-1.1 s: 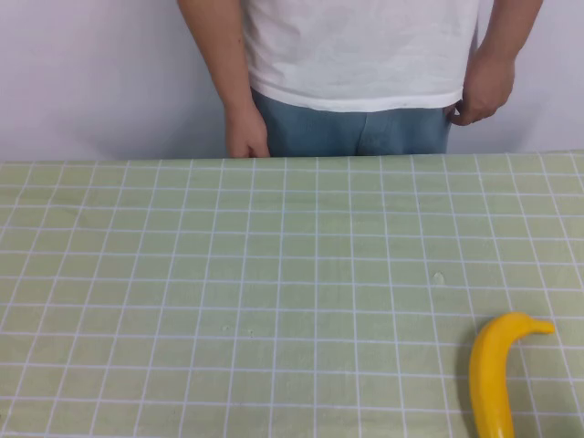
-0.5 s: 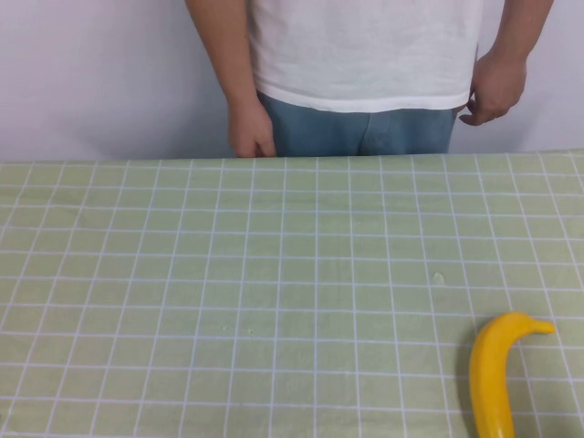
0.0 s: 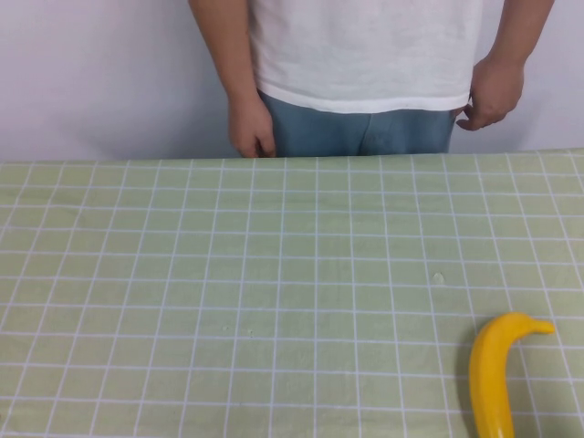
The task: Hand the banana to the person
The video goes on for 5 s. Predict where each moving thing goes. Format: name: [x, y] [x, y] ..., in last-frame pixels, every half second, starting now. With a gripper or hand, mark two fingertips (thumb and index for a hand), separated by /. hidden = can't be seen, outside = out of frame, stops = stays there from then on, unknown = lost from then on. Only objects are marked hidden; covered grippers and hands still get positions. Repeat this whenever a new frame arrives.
yellow banana: [497, 374] [497, 374] [497, 374] [497, 374] [497, 374] [498, 375] [490, 317] [420, 195] [331, 157] [314, 185] [315, 178]
human hand on the left: [270, 154]/[254, 159] [274, 154]/[257, 159] [279, 154]/[262, 160] [280, 155]/[263, 160] [280, 155]/[262, 160] [279, 155]/[262, 160] [272, 161]/[275, 174] [255, 174]/[308, 220] [264, 180]/[322, 255] [308, 176]/[306, 248] [310, 179]/[304, 204]
robot's right gripper: outside outside outside outside [494, 403]/[536, 406] [478, 417]/[521, 420] [485, 398]/[509, 396] [431, 218]/[452, 210] [325, 225]/[345, 220] [324, 229]/[365, 219] [491, 182]/[492, 181]

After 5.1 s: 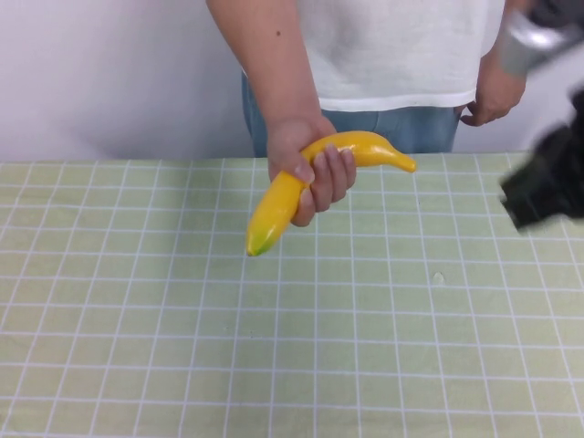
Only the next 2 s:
robot's right gripper: [515, 203]/[516, 203] [564, 296]/[564, 296] outside outside outside

